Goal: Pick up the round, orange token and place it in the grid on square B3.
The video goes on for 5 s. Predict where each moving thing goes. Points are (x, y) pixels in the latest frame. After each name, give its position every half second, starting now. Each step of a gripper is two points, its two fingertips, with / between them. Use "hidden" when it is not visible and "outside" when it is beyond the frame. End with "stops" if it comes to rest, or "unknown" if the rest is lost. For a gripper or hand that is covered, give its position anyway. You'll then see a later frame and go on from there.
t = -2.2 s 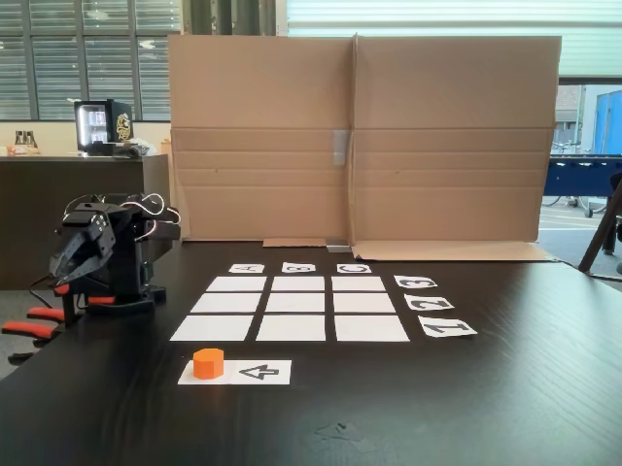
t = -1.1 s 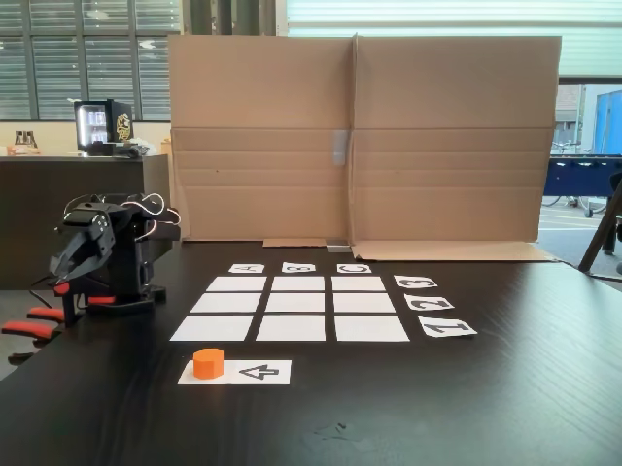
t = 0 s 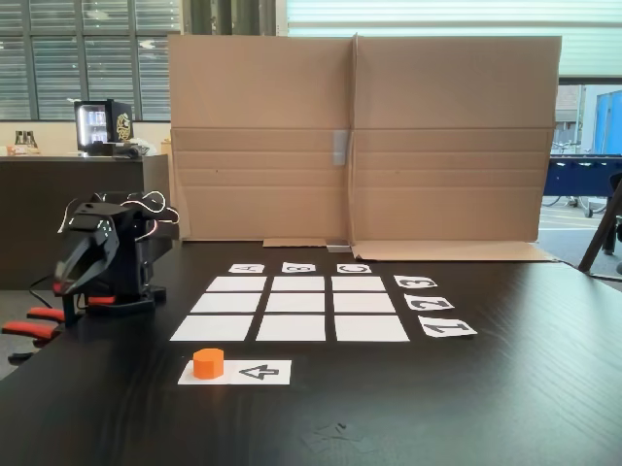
orange token: (208, 363) (208, 363) (208, 363) (208, 363) (208, 363) (208, 363) (208, 363) (208, 363) (208, 364) (201, 361) (211, 278)
gripper: (58, 295)/(57, 290) (76, 284)/(63, 255) (91, 269)/(76, 250) (117, 294)/(121, 301) (130, 318)/(155, 334) (150, 331)/(203, 348) (172, 348)/(236, 365) (188, 355)/(254, 374) (194, 372)/(236, 384) (189, 379)/(203, 382) (183, 303)/(196, 299)

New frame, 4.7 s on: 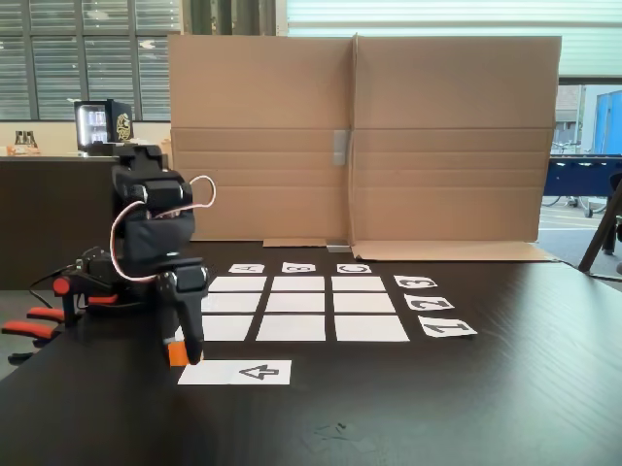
orange token: (185, 352) (228, 228) (276, 193) (280, 230) (288, 264) (297, 275) stops
gripper: (175, 367)/(187, 368) (218, 249)/(232, 244) (273, 209)/(284, 202) (275, 241)/(285, 237) (282, 274)/(293, 272) (289, 286)/(299, 285) (287, 287)/(310, 285) (286, 273)/(324, 257) (265, 229)/(278, 186) (42, 266)/(42, 266) (35, 281)/(35, 281)

